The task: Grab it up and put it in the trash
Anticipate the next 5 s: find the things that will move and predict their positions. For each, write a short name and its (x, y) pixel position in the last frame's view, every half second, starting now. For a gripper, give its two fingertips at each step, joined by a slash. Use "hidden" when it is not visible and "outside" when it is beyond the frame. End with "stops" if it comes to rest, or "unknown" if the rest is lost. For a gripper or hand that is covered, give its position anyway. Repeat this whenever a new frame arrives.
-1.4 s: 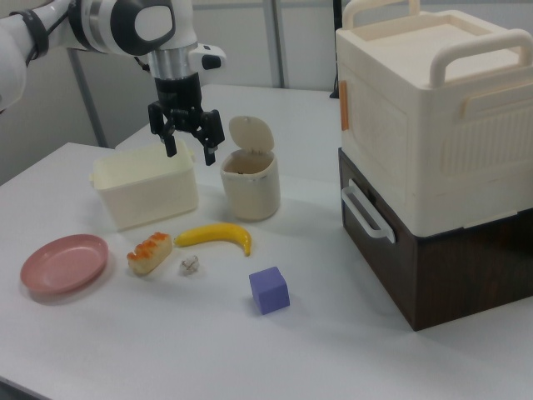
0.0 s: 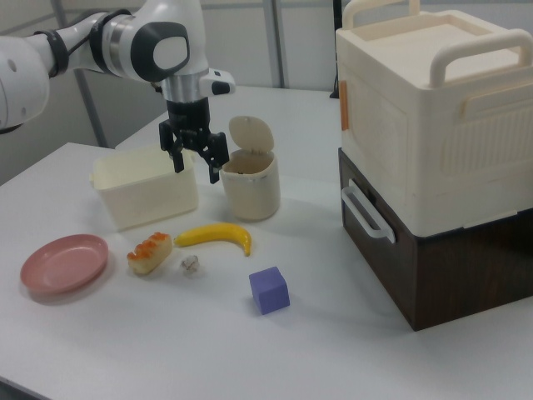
crumpled paper ball: (190, 265) (190, 265) (190, 265) (190, 265) (192, 241) (196, 203) (210, 170) (246, 146) hidden hidden hidden
gripper: (214, 182)/(182, 172) (208, 212)/(178, 203) (196, 236)/(167, 228) (200, 260)/(171, 251) (203, 268)/(180, 260) (197, 245)/(191, 243) (226, 160)/(217, 158) (256, 148)/(242, 144) (260, 142)/(232, 132) (228, 154)/(199, 143) (215, 168)/(185, 160)

